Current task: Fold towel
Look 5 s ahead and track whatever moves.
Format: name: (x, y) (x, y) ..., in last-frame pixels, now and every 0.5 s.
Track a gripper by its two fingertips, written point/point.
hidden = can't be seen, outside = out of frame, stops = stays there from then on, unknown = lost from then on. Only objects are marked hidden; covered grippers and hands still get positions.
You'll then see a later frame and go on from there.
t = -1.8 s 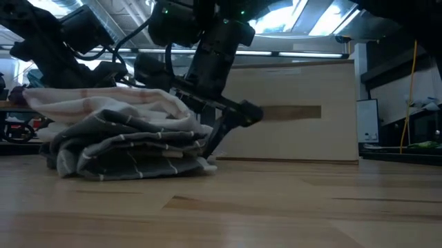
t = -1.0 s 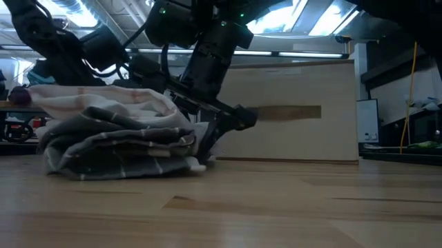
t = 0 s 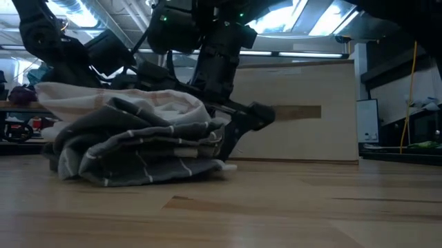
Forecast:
stack of folded towels: (131, 136) (124, 136) (120, 135) (122, 133) (134, 116) (156, 85) (184, 57) (214, 43) (243, 33) (250, 37) (264, 56)
robot's left gripper: (128, 167)/(136, 158) (122, 168)/(130, 158) (123, 156)/(124, 154) (137, 118)/(137, 117) (155, 104)/(155, 103) (165, 71)/(165, 71) (186, 32)/(186, 32) (211, 4)/(211, 3) outside (243, 8)/(243, 8) (256, 36)/(256, 36)
robot's right gripper: (165, 168)/(216, 181) (158, 177)/(205, 190) (160, 178)/(171, 181) (160, 148)/(170, 153) (156, 124)/(165, 129) (170, 97)/(179, 101) (196, 62)/(204, 65) (213, 31)/(220, 35) (240, 25)/(247, 28) (251, 32)/(256, 35) (268, 53)/(274, 54)

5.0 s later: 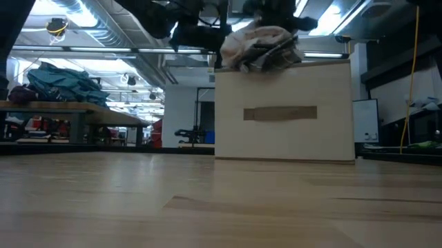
stack of folded towels: (264, 56) (282, 83) hidden hidden hidden hidden hidden hidden hidden hidden hidden
beige fabric storage box: (285, 113) (291, 112) (289, 112) (281, 113) (267, 113) (265, 111) (264, 110) (260, 110) stops
robot's left gripper: (256, 36)/(256, 36) (261, 77)/(261, 77) (255, 93)/(256, 91) (251, 91)/(255, 81) (243, 89)/(245, 82) (234, 85)/(234, 84) (188, 87)/(188, 87) (189, 57)/(189, 57) (175, 14)/(175, 14) (164, 16)/(164, 16) (165, 15)/(165, 14)
robot's right gripper: (268, 53)/(274, 54) (288, 86)/(293, 86) (286, 102)/(292, 102) (283, 102)/(297, 102) (286, 102)/(302, 101) (296, 99)/(312, 99) (301, 101)/(314, 101) (269, 83)/(284, 86) (246, 92)/(260, 96) (247, 104)/(253, 104) (247, 149)/(248, 149)

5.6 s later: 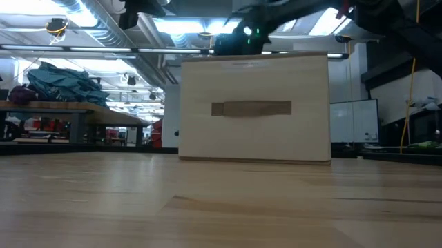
robot's left gripper: (162, 17)/(162, 17) (161, 7)/(161, 7) outside outside outside outside outside (108, 14)/(108, 14) (101, 15)/(101, 15) (97, 12)/(97, 12) (100, 30)/(100, 30)
robot's right gripper: (237, 123)/(238, 123) (246, 66)/(247, 67) (271, 3)/(272, 5) outside outside outside outside outside outside outside outside

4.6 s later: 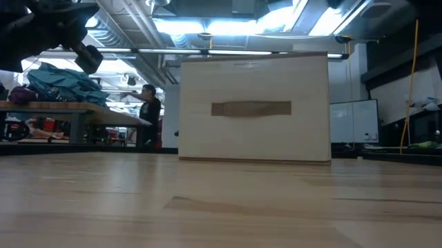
robot's left gripper: (98, 12)/(97, 12) (101, 35)/(100, 34) (115, 45)/(114, 45) (115, 47)/(115, 46) (114, 66)/(114, 66) (116, 71)/(116, 71) stops
robot's right gripper: outside outside (353, 38)/(352, 40) (355, 112)/(354, 114) (357, 120)/(356, 121) (349, 102)/(347, 103) (349, 104)/(347, 105) (351, 83)/(350, 84) (351, 58)/(350, 60) (354, 53)/(353, 54) (354, 53)/(353, 54)

